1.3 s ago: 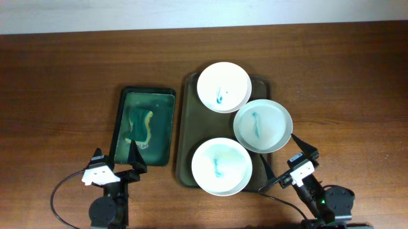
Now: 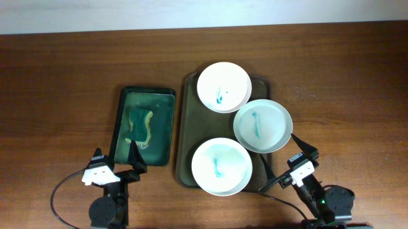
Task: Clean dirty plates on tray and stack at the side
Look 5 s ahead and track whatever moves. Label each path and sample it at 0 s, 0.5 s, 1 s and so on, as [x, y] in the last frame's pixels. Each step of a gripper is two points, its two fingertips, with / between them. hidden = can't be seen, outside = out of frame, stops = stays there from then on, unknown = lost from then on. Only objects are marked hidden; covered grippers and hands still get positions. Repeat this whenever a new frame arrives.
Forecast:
robot's left gripper: [100, 149]/[132, 141] [100, 149]/[132, 141] [100, 149]/[132, 141] [100, 149]/[132, 141] [100, 149]/[132, 141] [100, 149]/[132, 141] [100, 149]/[132, 141] [88, 136]/[124, 129] [113, 122]/[148, 117] [132, 137]/[147, 134] [129, 122]/[145, 118]
robot's right gripper: [261, 154]/[290, 135] [261, 154]/[290, 135] [261, 154]/[290, 135] [261, 154]/[290, 135] [261, 154]/[290, 135] [261, 154]/[290, 135] [261, 155]/[290, 135] [264, 148]/[293, 125] [256, 118]/[279, 112] [260, 121]/[274, 119] [260, 121]/[274, 119]

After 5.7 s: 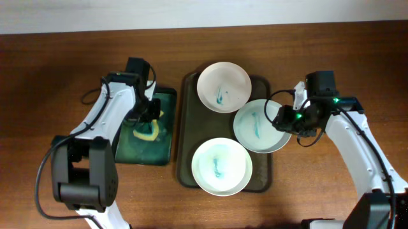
green and yellow sponge: [147, 126] [150, 121] [152, 116] [189, 135] [216, 149] [208, 145] [205, 143] [205, 141] [206, 141] [210, 141] [214, 140]
white plate: [222, 167] [221, 161] [220, 155] [222, 154] [221, 153] [213, 150] [210, 148] [211, 146] [213, 142] [215, 137] [216, 134]
pale blue plate: [263, 126] [264, 124] [266, 123] [269, 120] [271, 118] stops
robot's left gripper: [149, 119]/[149, 119] [153, 112]/[153, 112] [155, 110]/[155, 110] [210, 132]/[210, 132] [221, 142]/[221, 142] [210, 138]/[210, 138] [208, 136]/[208, 136] [210, 131]/[210, 131] [216, 134]/[216, 134] [208, 129]/[208, 129] [209, 132]/[209, 132]
robot's right gripper: [274, 124]/[286, 127] [245, 167]/[257, 167] [247, 150]/[247, 150] [246, 147]/[246, 147] [249, 157]/[249, 157] [237, 147]/[241, 148] [238, 145]/[242, 145] [241, 140]/[241, 140] [243, 137]/[243, 137] [242, 132]/[242, 132] [242, 132]/[242, 132]

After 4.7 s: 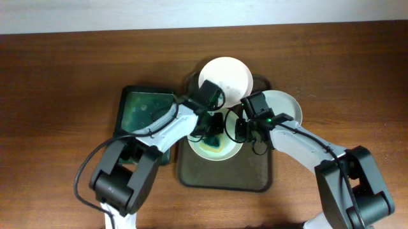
green and yellow sponge: [212, 141] [215, 139] [218, 138] [215, 135] [213, 133] [208, 141] [171, 128] [151, 122] [152, 130] stops
white plate: [215, 134] [216, 134] [216, 134] [215, 133] [214, 134] [215, 137] [214, 139] [218, 135] [226, 129] [226, 124] [224, 122]
robot's left gripper: [215, 131]/[215, 131] [195, 130]/[195, 130] [225, 129]/[225, 129] [201, 133]/[201, 133] [219, 123]/[219, 123] [214, 137]/[214, 137] [173, 107]/[173, 107] [145, 118]/[151, 117] [128, 113]/[159, 106] stops
robot's right gripper: [242, 132]/[242, 132] [240, 132]/[240, 132] [244, 131]/[244, 131] [242, 132]/[242, 132] [242, 132]/[243, 132] [242, 134]/[242, 134] [241, 136]/[242, 136] [242, 139]/[242, 139] [251, 116]/[252, 116] [244, 118]/[245, 118] [246, 116]/[247, 116]

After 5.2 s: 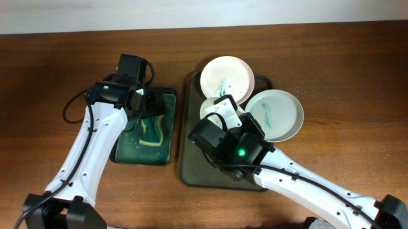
green and yellow sponge: [152, 130] [152, 130] [152, 130] [152, 130] [152, 130] [152, 130] [152, 130] [152, 130] [152, 130] [152, 131] [149, 138]
white plate: [224, 122] [224, 122] [225, 121] [244, 113] [317, 91] [330, 113] [337, 125] stops
pale blue plate: [274, 116] [274, 116] [274, 116] [274, 116] [274, 116] [274, 116] [274, 116] [257, 126] [233, 137] [224, 139] [224, 139]
robot's left gripper: [128, 113]/[159, 106] [128, 113]/[159, 106] [128, 113]/[159, 106] [128, 113]/[159, 106] [128, 113]/[159, 106] [128, 113]/[159, 106] [128, 113]/[159, 106] [128, 113]/[159, 106] [128, 113]/[159, 106] [142, 123]/[156, 120] [149, 136]/[149, 136]
robot's right gripper: [246, 116]/[247, 116] [247, 116]/[247, 116] [247, 116]/[247, 116] [258, 110]/[258, 110] [360, 115]/[360, 115] [352, 120]/[363, 134] [298, 109]/[308, 110] [299, 126]/[299, 126] [252, 137]/[252, 137] [249, 133]/[257, 132] [251, 132]/[259, 131]

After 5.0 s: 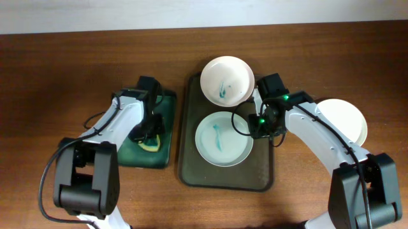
green and yellow sponge: [149, 138] [150, 138] [150, 139] [151, 134] [165, 112] [216, 130] [215, 139] [224, 137] [215, 143] [208, 135] [215, 132]
pale blue plate: [224, 139] [224, 139] [224, 140] [225, 141] [226, 141] [225, 141] [224, 141] [227, 138] [221, 136] [221, 131] [223, 130]
robot's left gripper: [149, 136]/[149, 136] [142, 127]/[153, 125] [142, 129]/[156, 127] [152, 135]/[152, 135] [167, 105]/[167, 105] [218, 125]/[218, 125] [215, 134]/[215, 134] [231, 132]/[231, 132] [222, 145]/[222, 145] [199, 129]/[199, 129] [229, 126]/[229, 126]
robot's right gripper: [251, 132]/[259, 131] [252, 136]/[262, 135] [252, 136]/[262, 135] [256, 135]/[267, 134] [250, 137]/[254, 136] [250, 137]/[250, 137] [250, 136]/[250, 136] [252, 135]/[252, 135] [247, 136]/[247, 136] [246, 136]/[246, 136] [249, 134]/[249, 134]

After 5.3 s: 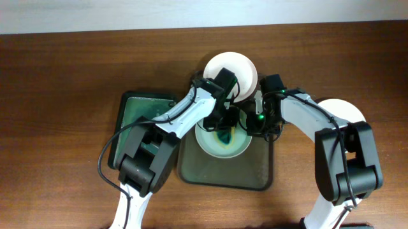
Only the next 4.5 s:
green and yellow sponge: [224, 135] [195, 135] [150, 116] [148, 134] stops
pale blue plate: [223, 132] [222, 136] [222, 136] [222, 136] [236, 128] [240, 126] [242, 118] [240, 114] stops
robot's left gripper: [228, 132]/[228, 132] [199, 129]/[199, 129] [150, 105]/[150, 105] [135, 119]/[157, 115] [128, 118]/[160, 111] stops
robot's right gripper: [249, 134]/[249, 134] [248, 135]/[248, 135] [248, 135]/[248, 135] [249, 134]/[249, 134] [266, 122]/[266, 122] [264, 118]/[264, 118] [261, 111]/[261, 111] stops

